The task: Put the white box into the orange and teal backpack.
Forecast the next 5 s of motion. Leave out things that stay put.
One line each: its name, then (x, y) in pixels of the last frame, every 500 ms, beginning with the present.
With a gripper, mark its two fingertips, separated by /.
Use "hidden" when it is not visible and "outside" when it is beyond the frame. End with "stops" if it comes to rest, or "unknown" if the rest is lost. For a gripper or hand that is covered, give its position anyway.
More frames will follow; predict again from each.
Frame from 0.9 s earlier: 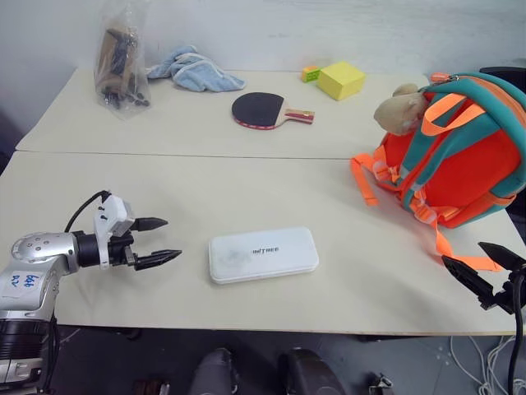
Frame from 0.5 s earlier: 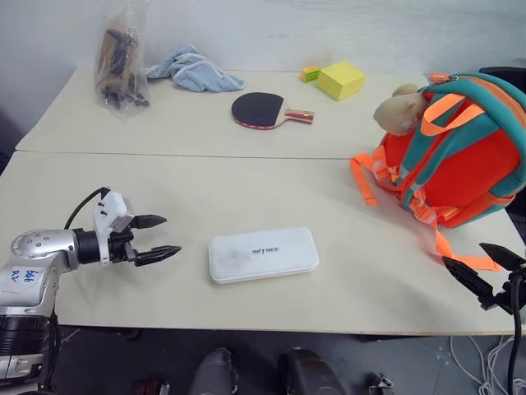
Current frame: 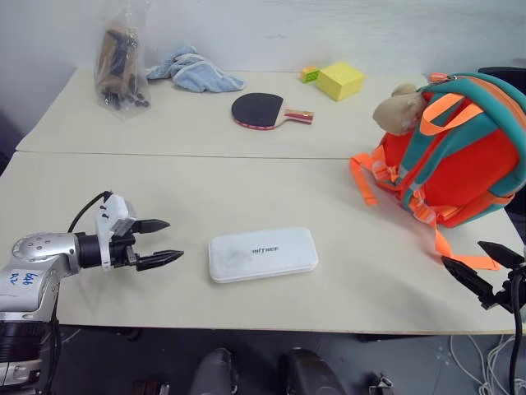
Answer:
white rectangular box: (263, 255) (263, 255) (268, 251) (271, 248) (274, 246) (276, 247) (274, 242) (268, 227) (256, 176) (247, 128) (244, 100)
orange and teal backpack: (456, 151) (456, 151) (456, 151) (454, 151) (453, 151) (461, 156) (463, 159) (464, 160) (462, 158) (447, 158) (407, 165)
beige plush keychain: (400, 111) (399, 111) (398, 110) (396, 110) (394, 109) (406, 114) (410, 117) (412, 118) (409, 116) (390, 124) (341, 147)
left gripper: (185, 253)/(171, 225) (203, 262)/(199, 250) (213, 261)/(211, 252) (212, 257)/(208, 243) (209, 253)/(201, 240) (228, 250)/(222, 246) (252, 248)/(245, 247) (257, 235)/(251, 237) (245, 190)/(240, 194) (236, 147)/(232, 153) (234, 122)/(229, 129)
right gripper: (441, 256)/(477, 242) (371, 245)/(382, 240) (331, 248)/(333, 246) (330, 250)/(332, 247) (328, 253)/(330, 250) (326, 249)/(328, 245) (326, 253)/(328, 251) (355, 248)/(367, 242) (393, 198)/(403, 191) (387, 167)/(391, 162) (359, 188)/(362, 184)

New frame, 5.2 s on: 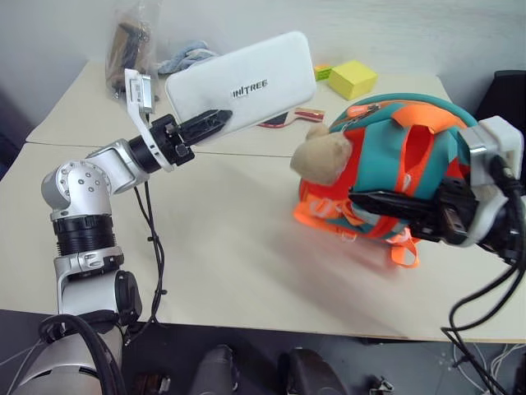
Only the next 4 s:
white rectangular box: (242, 88) (269, 129) (275, 114) (311, 144) (348, 168) hidden hidden hidden hidden
orange and teal backpack: (391, 168) (390, 188) (397, 188) (397, 189) (385, 191) (371, 192) (371, 192) (370, 192) (367, 199)
beige plush keychain: (321, 156) (333, 194) (330, 184) (325, 187) (299, 187) (277, 179) (285, 170) (285, 159) (251, 172)
left gripper: (233, 113)/(228, 120) (247, 152)/(242, 151) (251, 137)/(248, 133) (288, 161)/(286, 155) (323, 184)/(324, 170) (308, 191)/(311, 162) (288, 194)/(292, 149) (294, 178)/(292, 141) (256, 179)/(255, 156)
right gripper: (348, 196)/(351, 193) (362, 232)/(364, 229) (367, 235)/(370, 232) (357, 232)/(359, 229) (336, 234)/(339, 231) (326, 237)/(329, 234) (326, 236)/(329, 232) (326, 236)/(328, 232) (334, 242)/(336, 238)

